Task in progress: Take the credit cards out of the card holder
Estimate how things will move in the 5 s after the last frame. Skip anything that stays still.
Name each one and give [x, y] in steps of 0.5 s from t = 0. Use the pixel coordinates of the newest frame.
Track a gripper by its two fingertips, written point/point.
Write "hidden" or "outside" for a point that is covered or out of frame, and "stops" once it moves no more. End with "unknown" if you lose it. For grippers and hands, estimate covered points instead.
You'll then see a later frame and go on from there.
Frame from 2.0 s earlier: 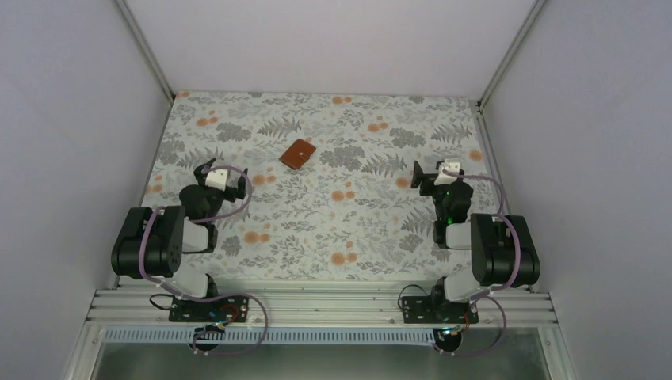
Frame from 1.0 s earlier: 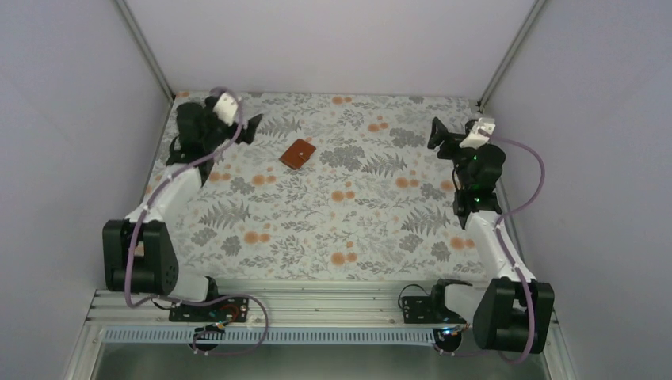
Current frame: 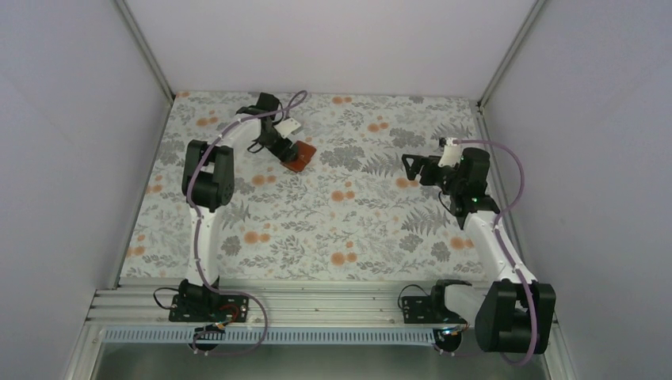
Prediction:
brown leather card holder: [299, 156] [304, 170] [310, 177] [314, 183] [323, 198] [324, 206] [323, 209] [318, 210] [313, 211] [312, 204] [311, 178]
robot's left gripper: [280, 146]/[297, 160] [293, 163]/[302, 174] [301, 172]/[301, 173] [304, 180]/[305, 180] [314, 194]/[314, 194] [315, 199]/[316, 200] [309, 197]/[314, 205] [309, 188]/[313, 204] [310, 192]/[309, 202] [311, 197]/[310, 199] [307, 161]/[307, 164]
robot's right gripper: [403, 156]/[428, 157] [402, 156]/[428, 157] [399, 159]/[424, 159] [355, 177]/[372, 181] [338, 187]/[349, 193] [333, 197]/[338, 199] [335, 196]/[336, 196] [325, 193]/[326, 193] [318, 197]/[319, 196] [320, 193]/[320, 193] [326, 167]/[340, 146]

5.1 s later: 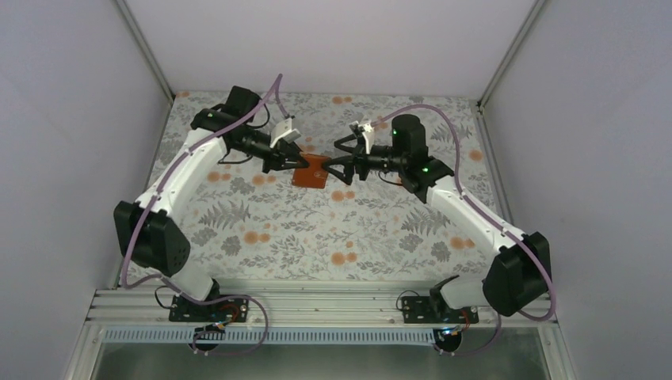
brown leather card holder: [311, 171] [311, 170] [312, 165] [308, 148] [300, 135] [300, 134] [306, 139] [308, 144] [311, 157] [314, 171] [321, 160]
robot's left gripper: [307, 161]/[307, 164] [305, 156]/[306, 166] [306, 173]/[306, 178] [298, 153]/[300, 156] [292, 146]/[295, 149] [290, 144]/[293, 147] [296, 147]/[299, 151] [299, 153]/[301, 157] [304, 171]/[304, 175] [307, 176]/[307, 180] [312, 177]/[312, 192]
robot's right gripper: [321, 166]/[334, 145] [316, 166]/[316, 163] [316, 163]/[317, 159] [327, 129]/[342, 122] [298, 136]/[310, 133] [304, 135]/[306, 135] [368, 145]/[374, 145] [330, 159]/[346, 139] [330, 163]/[336, 148] [322, 180]/[325, 159] [314, 173]/[315, 170]

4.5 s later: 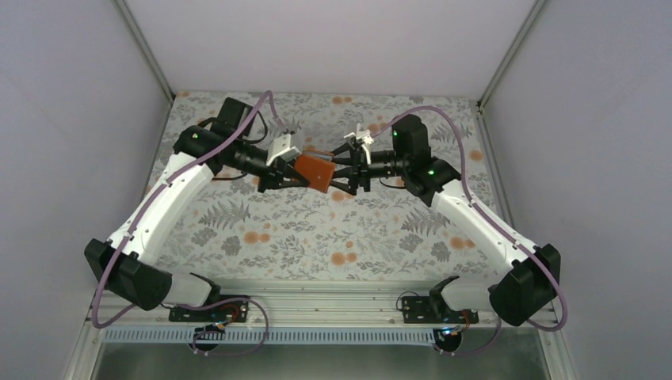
brown leather card holder: [314, 172] [321, 159] [325, 149] [310, 146] [305, 151] [301, 159] stops
robot's left gripper: [308, 178]/[308, 182] [312, 173]/[312, 193] [299, 145]/[317, 172] [288, 136]/[311, 162] [269, 126]/[291, 149] [293, 152]/[299, 162] [295, 156]/[295, 157] [289, 149]/[290, 150] [291, 150]/[292, 151] stops
robot's right gripper: [321, 180]/[324, 160] [314, 171]/[315, 168] [320, 152]/[324, 152] [310, 146]/[314, 146] [313, 151]/[316, 150] [313, 163]/[315, 161] [330, 168]/[343, 151] [315, 174]/[329, 152] [311, 162]/[326, 150] [302, 167]/[319, 151] [303, 162]/[321, 150]

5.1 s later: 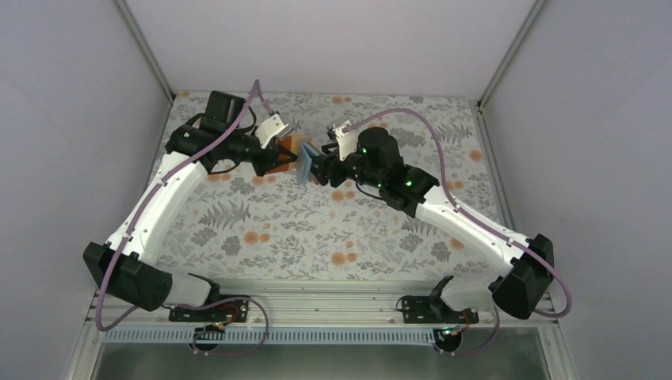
brown leather card holder: [298, 157] [287, 197] [277, 229] [277, 229] [278, 212] [278, 197] [279, 194] [278, 187] [305, 171] [315, 190] [327, 169]
robot's left gripper: [295, 156]/[295, 157] [291, 148]/[304, 175] [268, 168]/[283, 190] [265, 221]/[270, 251] [270, 211]/[271, 218] [265, 188]/[274, 213] [265, 179]/[274, 202] [267, 182]/[268, 184] [286, 159]/[287, 160] [295, 178]/[295, 179] [293, 169]/[295, 184]
robot's right gripper: [303, 161]/[321, 149] [299, 152]/[300, 151] [309, 165]/[315, 163] [313, 193]/[323, 188] [312, 190]/[322, 185] [312, 191]/[322, 185] [312, 191]/[322, 185] [312, 192]/[322, 185] [320, 185]/[333, 159] [309, 182]/[319, 157] [314, 172]/[315, 171]

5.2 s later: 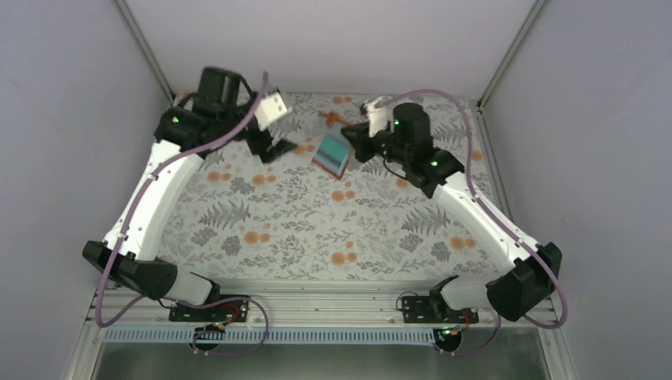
brown leather card holder: [334, 149] [356, 79] [354, 80] [344, 87] [330, 96] [323, 111] [320, 122] [321, 128] [325, 136] [329, 154] [330, 157]
robot's left gripper: [278, 112]/[295, 147] [287, 67]/[304, 105] [317, 92]/[322, 116] [327, 112]/[327, 115] [305, 115]/[307, 117] [301, 129]/[303, 131] [305, 139]/[306, 141] [308, 142]/[309, 144] [308, 150]/[309, 153] [304, 162]/[305, 164] [305, 165]/[306, 168]
robot's right gripper: [341, 131]/[342, 130] [383, 78]/[384, 78] [382, 79]/[383, 79] [373, 82]/[374, 82] [333, 130]/[363, 110] [313, 133]/[338, 113] [308, 128]/[328, 115] [317, 129]/[332, 118] [331, 141]/[354, 120] [340, 169]/[352, 138] [341, 166]/[344, 148]

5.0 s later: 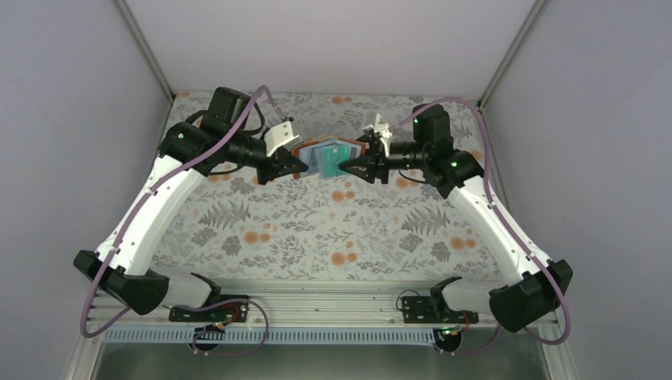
brown leather card holder: [330, 157] [331, 159] [331, 167] [333, 170] [334, 166] [334, 165] [324, 171] [310, 180] [307, 192] [309, 202] [313, 206]
robot's left gripper: [306, 165]/[306, 168] [307, 163]/[307, 169] [304, 169]/[304, 173] [300, 161]/[300, 173] [301, 154]/[303, 162] [308, 156]/[309, 161] [316, 166]/[316, 168] [294, 176]/[295, 177] [294, 190]/[295, 191] [296, 198]/[298, 198] [299, 205]/[300, 205]
robot's right gripper: [341, 165]/[344, 150] [341, 162]/[341, 160] [344, 170]/[344, 168] [347, 174]/[346, 172] [347, 174]/[347, 172] [348, 175]/[347, 172] [345, 172]/[345, 157] [338, 171]/[358, 157] [322, 187]/[341, 178] [311, 204]/[331, 198] [325, 203]/[336, 199]

